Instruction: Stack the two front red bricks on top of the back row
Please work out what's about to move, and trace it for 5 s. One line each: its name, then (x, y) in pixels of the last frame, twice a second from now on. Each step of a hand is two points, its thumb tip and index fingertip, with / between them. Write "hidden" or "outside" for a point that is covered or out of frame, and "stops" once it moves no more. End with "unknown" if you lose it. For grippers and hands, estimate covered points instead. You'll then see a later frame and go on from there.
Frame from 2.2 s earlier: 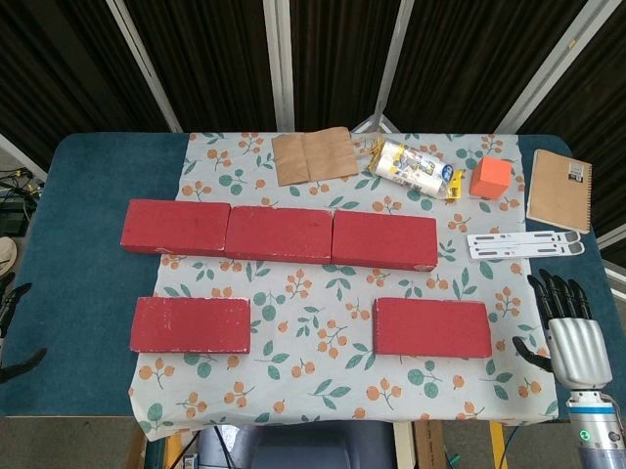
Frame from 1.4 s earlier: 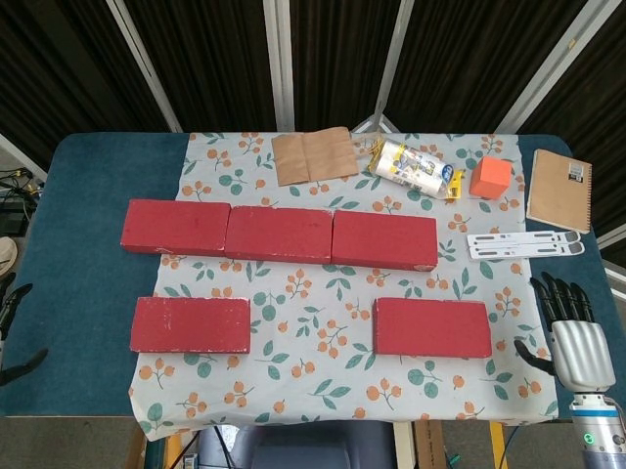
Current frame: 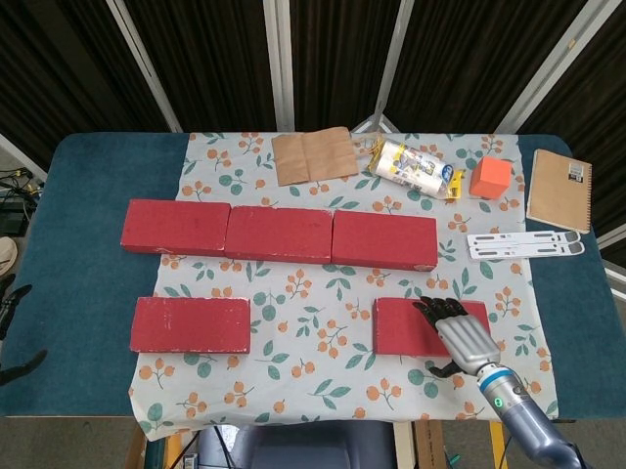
red brick: (432, 327) (432, 327) (432, 327) (432, 327) (432, 325) (432, 322) (432, 311) (423, 278) (373, 244) (346, 230) (342, 229)
left robot hand: (45, 351)/(30, 286) (42, 351)/(26, 286) (43, 351)/(28, 286) (45, 351)/(30, 286) (47, 351)/(33, 287) (49, 351)/(38, 290) (48, 352)/(39, 292) (44, 347)/(33, 289) (34, 343)/(21, 284) (29, 340)/(14, 283) (28, 340)/(13, 284)
right robot hand: (429, 368)/(413, 303) (422, 360)/(407, 295) (424, 358)/(408, 294) (424, 356)/(408, 293) (426, 355)/(411, 291) (429, 353)/(416, 288) (429, 342)/(418, 281) (421, 310)/(409, 247) (372, 274)/(358, 210) (342, 256)/(332, 197) (339, 254)/(329, 197)

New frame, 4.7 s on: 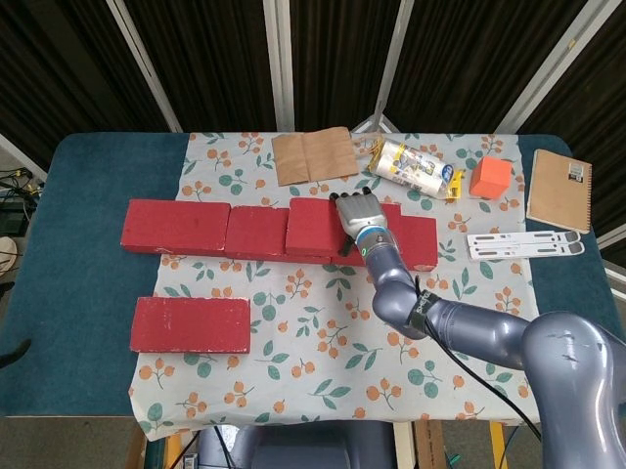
right robot hand: (340, 253)/(331, 195) (338, 254)/(327, 198) (335, 253)/(325, 196) (335, 253)/(325, 196) (335, 252)/(325, 194) (335, 253)/(325, 195) (335, 252)/(326, 193) (336, 254)/(326, 195) (339, 256)/(327, 197) (341, 255)/(329, 193) (365, 260)/(358, 197)

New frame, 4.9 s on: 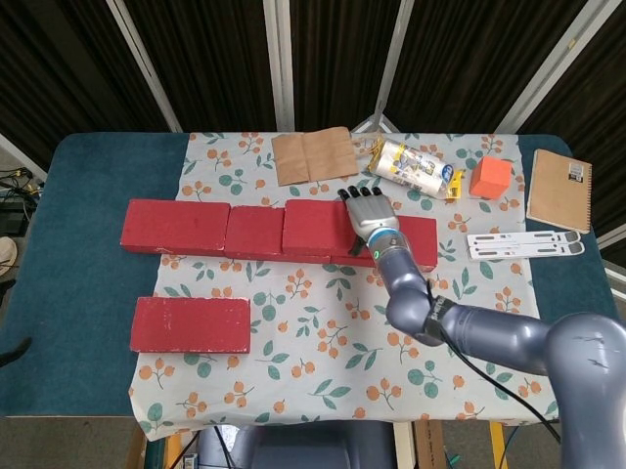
left robot hand: (30, 338)/(15, 280) (44, 341)/(33, 282) (59, 343)/(49, 281) (99, 344)/(100, 278) (138, 345)/(150, 276) (179, 352)/(200, 287) (192, 357)/(216, 294) (190, 355)/(212, 292) (187, 353)/(207, 290) stops
right robot hand: (350, 254)/(339, 191) (426, 286)/(433, 218) (494, 322)/(518, 251) (497, 337)/(519, 268) (498, 349)/(518, 283) (501, 349)/(522, 283) (506, 348)/(529, 282) stops

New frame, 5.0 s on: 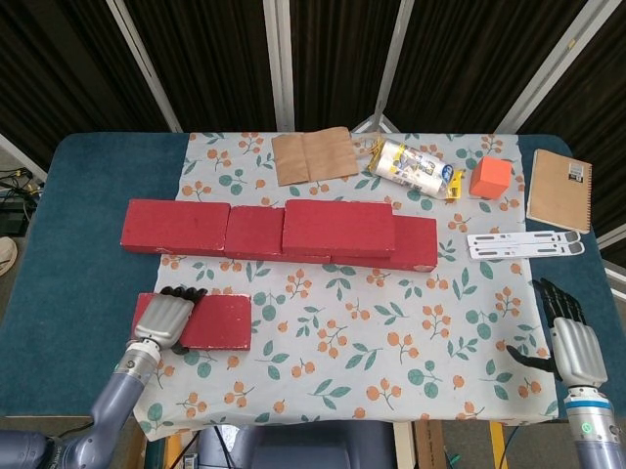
red brick with chipped edges: (193, 321) (199, 289) (198, 244) (202, 220) (211, 216) (216, 217) (221, 221) (227, 223) stops
left robot hand: (188, 350)/(206, 291) (193, 318)/(212, 258) (192, 273)/(213, 213) (196, 246)/(218, 190) (204, 242)/(226, 187) (209, 242)/(230, 187) (216, 244)/(235, 191) (222, 246)/(241, 193) (225, 245)/(245, 193) stops
right robot hand: (507, 347)/(532, 281) (507, 345)/(533, 281) (510, 344)/(537, 281) (512, 343)/(540, 282) stops

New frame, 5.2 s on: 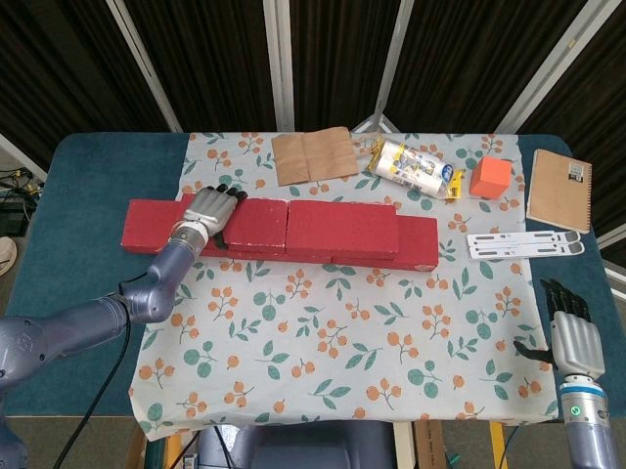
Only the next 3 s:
left robot hand: (227, 246)/(246, 194) (227, 246)/(246, 194) (226, 244)/(246, 189) (224, 242)/(246, 184) (194, 251)/(213, 184) (122, 301)/(127, 228) (77, 349)/(68, 277)
right robot hand: (515, 342)/(541, 280) (517, 343)/(547, 282) (518, 343)/(548, 282) (520, 342)/(550, 281) (507, 343)/(531, 280) (491, 346)/(507, 279) (489, 346)/(506, 279)

